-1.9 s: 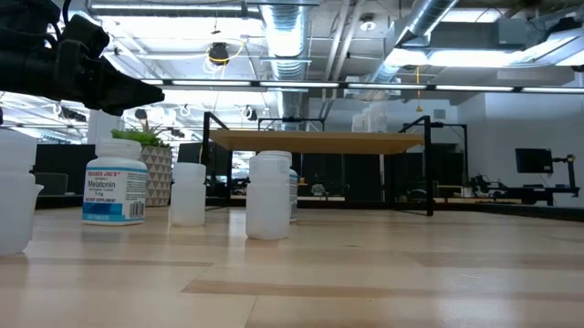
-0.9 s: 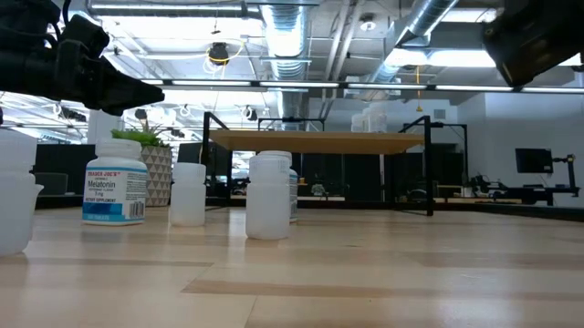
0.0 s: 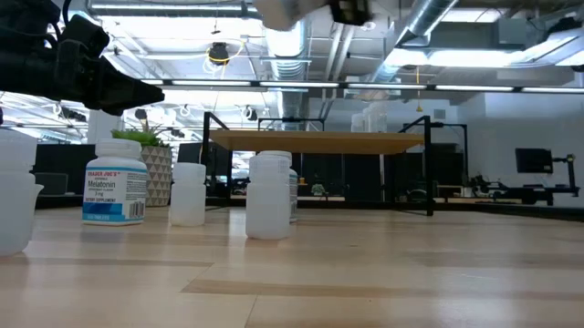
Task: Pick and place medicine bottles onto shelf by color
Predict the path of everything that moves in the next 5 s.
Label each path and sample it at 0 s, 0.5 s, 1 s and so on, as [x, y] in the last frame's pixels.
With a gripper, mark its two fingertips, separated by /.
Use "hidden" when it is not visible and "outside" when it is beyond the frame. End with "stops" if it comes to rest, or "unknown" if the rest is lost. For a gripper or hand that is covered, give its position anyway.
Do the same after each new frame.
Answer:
white melatonin bottle with blue label: [287, 4] [292, 45] [297, 87] [312, 100] [322, 108] [326, 108] [329, 108] stops
robot's right gripper: outside/[299, 5] [277, 16]/[282, 30] [293, 80]/[299, 86] [305, 99]/[308, 103] [321, 101]/[321, 106] [327, 101]/[326, 106] [331, 102]/[328, 107] [335, 103]/[332, 109] [328, 102]/[326, 108] [324, 94]/[322, 100] [345, 73]/[342, 77]

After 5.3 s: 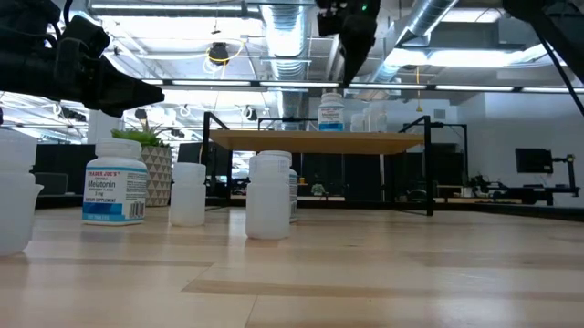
white melatonin bottle with blue label: [331, 112] [331, 112] [322, 112] [309, 113] [297, 113] [289, 112] [286, 113] stops
robot's left gripper: [163, 98]/[160, 95] [163, 99]/[160, 95] [163, 98]/[160, 95] [163, 99]/[160, 95] [163, 98]/[160, 95] [163, 98]/[160, 95] [163, 98]/[160, 95] [163, 98]/[160, 95] [163, 98]/[160, 93] [175, 59]/[165, 42] [149, 79]/[114, 57]
robot's right gripper: [348, 81]/[348, 84] [353, 101]/[353, 102] [343, 109]/[342, 110] [323, 116]/[323, 116] [316, 113]/[315, 113] [306, 110]/[306, 110] [299, 107]/[299, 107] [303, 86]/[304, 85] [349, 39]/[348, 43] [418, 25]/[415, 30] [444, 57]/[441, 63]

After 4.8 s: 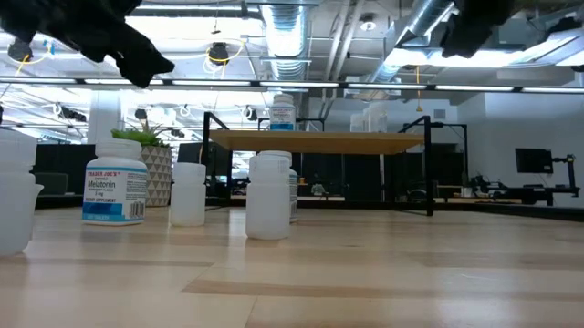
white melatonin bottle with blue label: [115, 182] [115, 182] [114, 182] [118, 169] [190, 124] [260, 90] [248, 107] [242, 113] stops
robot's left gripper: [170, 65]/[146, 43] [138, 115]/[98, 100] [132, 164]/[92, 158] [130, 175]/[104, 172] [233, 36]/[227, 30] [264, 91]/[262, 89] [250, 104]/[248, 102] [245, 108]/[243, 105] [255, 85]/[253, 81] [261, 56]/[251, 36] [234, 114]/[220, 100]
robot's right gripper: [444, 48]/[442, 54] [439, 73]/[436, 78] [436, 101]/[433, 105] [435, 100]/[433, 104] [429, 97]/[426, 101] [427, 96]/[424, 100] [428, 96]/[425, 100] [428, 96]/[425, 100] [428, 96]/[425, 100] [440, 102]/[437, 106] [488, 93]/[482, 98]

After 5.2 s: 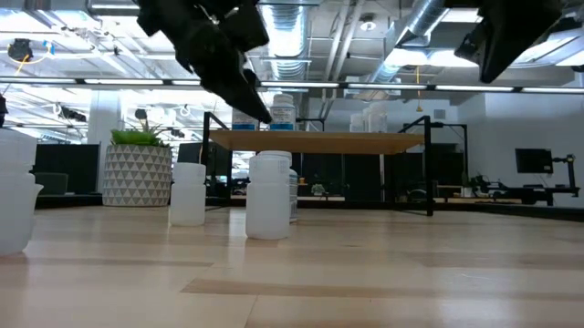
white melatonin bottle with blue label: [276, 188] [276, 188] [276, 188] [267, 147] [253, 102] [243, 101] [244, 109] [248, 111] stops
robot's left gripper: [269, 122]/[261, 116] [275, 141]/[260, 136] [288, 176]/[269, 177] [283, 172]/[274, 171] [257, 83]/[250, 80] [245, 97]/[241, 95] [252, 107]/[249, 106] [251, 106]/[247, 106] [265, 71]/[263, 70] [283, 77]/[281, 76] [265, 84]/[257, 78]

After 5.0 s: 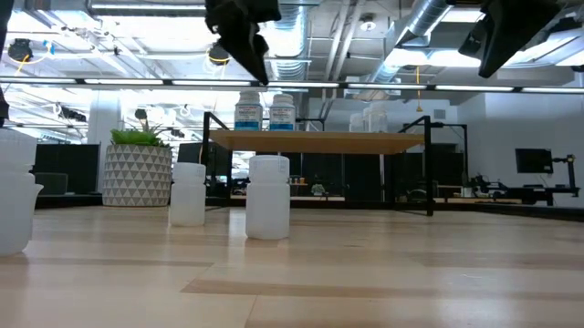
white melatonin bottle with blue label: [283, 113] [283, 113] [283, 113] [283, 113] [283, 113] [282, 113] [282, 113] [281, 112] [282, 110] [256, 89] [242, 91]
robot's left gripper: [265, 84]/[257, 78] [251, 93]/[245, 87] [246, 108]/[243, 106] [248, 108]/[245, 106] [265, 93]/[263, 91] [277, 78]/[276, 78] [286, 99]/[284, 100] [285, 111]/[281, 112] [283, 111]/[280, 111] [254, 93]/[249, 90] [238, 95]/[233, 90]

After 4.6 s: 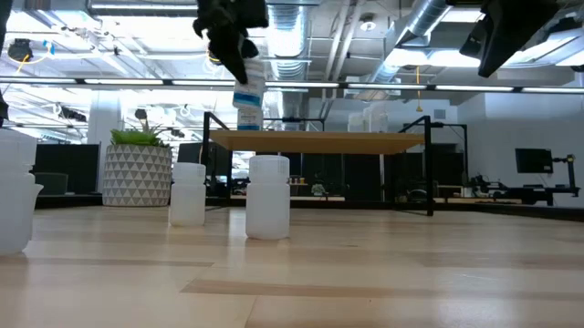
white melatonin bottle with blue label: [250, 84] [240, 93] [240, 98] [240, 104] [240, 109] stops
robot's left gripper: [249, 87]/[244, 84] [240, 96]/[236, 91] [245, 107]/[240, 105] [246, 107]/[240, 106] [247, 108]/[240, 106] [257, 95]/[251, 94] [259, 52]/[250, 43] [194, 55]/[174, 37] [116, 76]/[85, 50] [131, 110]/[117, 97] [133, 154]/[120, 151]
robot's right gripper: [487, 69]/[483, 74] [486, 68]/[482, 73] [486, 68]/[482, 73] [486, 68]/[482, 73] [486, 68]/[482, 73] [487, 68]/[482, 74] [487, 68]/[483, 74] [456, 53]/[452, 60] [391, 75]/[388, 83] [352, 158]/[351, 162] [352, 169]/[351, 175]

